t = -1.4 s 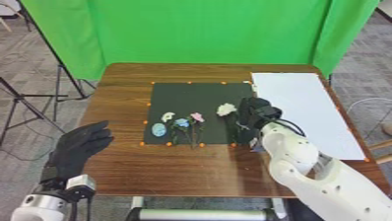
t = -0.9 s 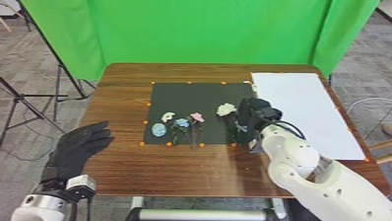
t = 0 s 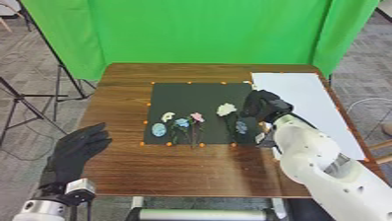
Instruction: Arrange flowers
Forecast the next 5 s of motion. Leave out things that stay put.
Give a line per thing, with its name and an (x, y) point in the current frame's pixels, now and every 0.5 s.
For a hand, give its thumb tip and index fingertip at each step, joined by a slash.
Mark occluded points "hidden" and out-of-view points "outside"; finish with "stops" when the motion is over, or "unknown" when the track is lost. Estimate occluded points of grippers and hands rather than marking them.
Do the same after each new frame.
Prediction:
right hand: (242, 115)/(244, 109) (276, 109)/(267, 94) (288, 117)/(284, 99) (294, 122)/(292, 102) (292, 122)/(290, 102) (291, 121)/(290, 101) (290, 120)/(289, 99) (288, 119)/(287, 99) stops

